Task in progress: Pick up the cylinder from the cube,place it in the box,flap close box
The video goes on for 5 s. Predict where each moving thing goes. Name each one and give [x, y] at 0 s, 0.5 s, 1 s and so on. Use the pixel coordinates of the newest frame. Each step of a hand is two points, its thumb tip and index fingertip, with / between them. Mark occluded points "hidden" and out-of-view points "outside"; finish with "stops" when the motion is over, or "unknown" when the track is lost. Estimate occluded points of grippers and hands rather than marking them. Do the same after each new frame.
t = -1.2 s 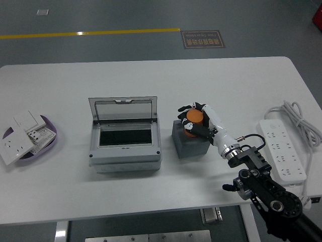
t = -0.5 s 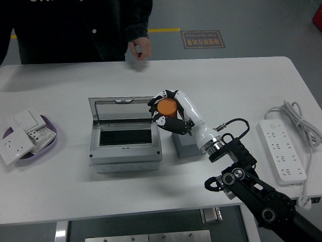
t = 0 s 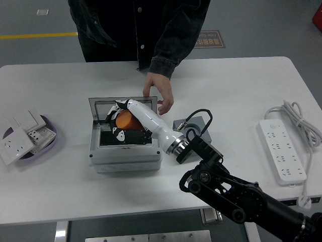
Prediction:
orange cylinder: [129, 121] [128, 134] [132, 135] [131, 136] [126, 139] stops
grey box with transparent hinged lid: [125, 136] [128, 135] [131, 135] [131, 135] [131, 135] [131, 136] [131, 138] [131, 140] stops
white and black robot hand: [114, 130]/[107, 119] [114, 143]/[107, 129] [119, 144]/[109, 127] [115, 146]/[106, 126] [101, 136]/[96, 109] [109, 111]/[109, 85] [123, 119]/[122, 94] [131, 129]/[128, 103] [141, 128]/[139, 103] [198, 91]/[199, 72] [272, 85]/[270, 61]
human hand on the left: outside [116, 95]/[95, 127] [117, 98]/[97, 128] [117, 98]/[96, 128] [116, 97]/[96, 128] [116, 96]/[96, 128] [116, 95]/[96, 128] [96, 81]/[81, 109] [60, 56]/[57, 79] outside outside
human hand on the right: [145, 97]/[160, 114] [144, 104]/[162, 124] [144, 102]/[165, 123] [144, 99]/[165, 123] [145, 98]/[165, 122] [145, 98]/[165, 122] [146, 98]/[165, 121] [133, 87]/[146, 104] [110, 70]/[114, 77] outside outside

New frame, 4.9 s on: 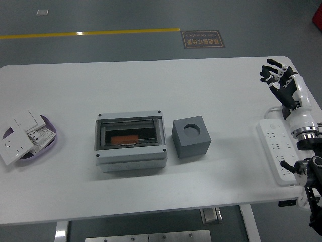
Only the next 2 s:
white and black robot hand: [269, 84]/[267, 60] [282, 86]/[282, 64] [278, 92]/[278, 67] [268, 97]/[266, 71] [265, 96]/[263, 71]

